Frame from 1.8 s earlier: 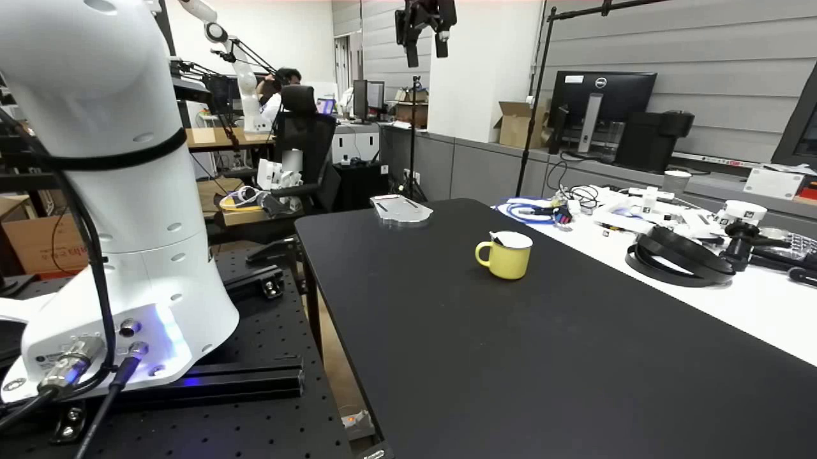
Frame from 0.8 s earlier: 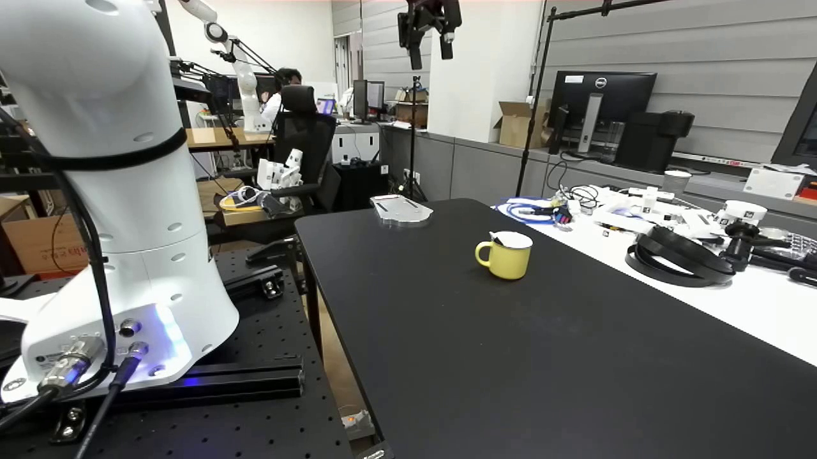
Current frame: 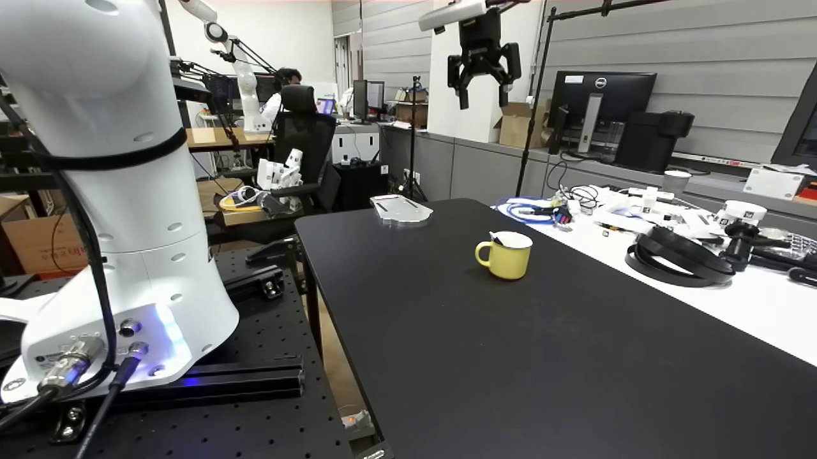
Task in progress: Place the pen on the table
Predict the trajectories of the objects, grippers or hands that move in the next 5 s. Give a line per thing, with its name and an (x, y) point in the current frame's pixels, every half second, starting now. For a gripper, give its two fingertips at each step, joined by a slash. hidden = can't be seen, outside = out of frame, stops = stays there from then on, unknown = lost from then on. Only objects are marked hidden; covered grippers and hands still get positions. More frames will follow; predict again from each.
gripper: (503, 106)/(467, 108) (510, 140)/(474, 141) (514, 178)/(478, 177) (511, 197)/(476, 194) (510, 200)/(476, 197) (509, 215)/(474, 211) (510, 226)/(476, 220) (508, 234)/(477, 228) (501, 236)/(487, 234) (500, 237)/(495, 236) (507, 227)/(503, 225)

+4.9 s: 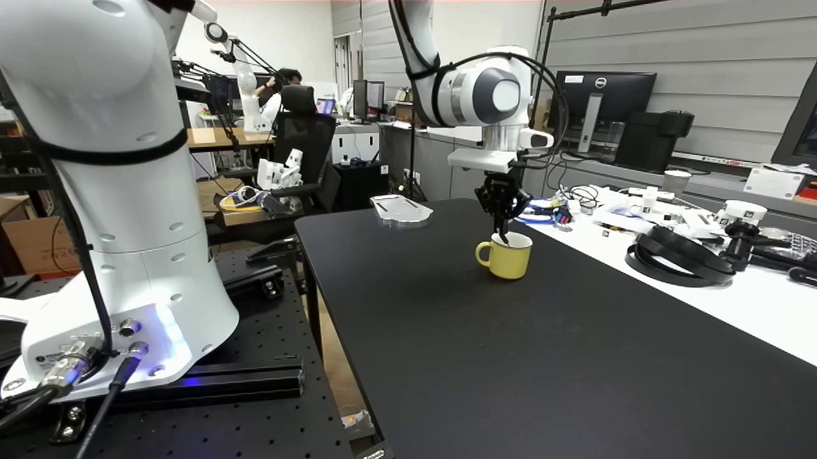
black and white marker pen: (509, 245) (516, 218) (506, 204) (487, 233) (477, 261) (481, 278) (468, 291) (460, 298) stops
gripper: (504, 233)/(500, 231) (513, 202)/(509, 201) (502, 188)/(498, 187) (482, 219)/(478, 218) (473, 250)/(469, 248) (474, 266)/(470, 264) (457, 288)/(454, 286) (442, 306)/(439, 303) (452, 309)/(440, 299) (468, 297)/(443, 279) (459, 286)/(432, 268)

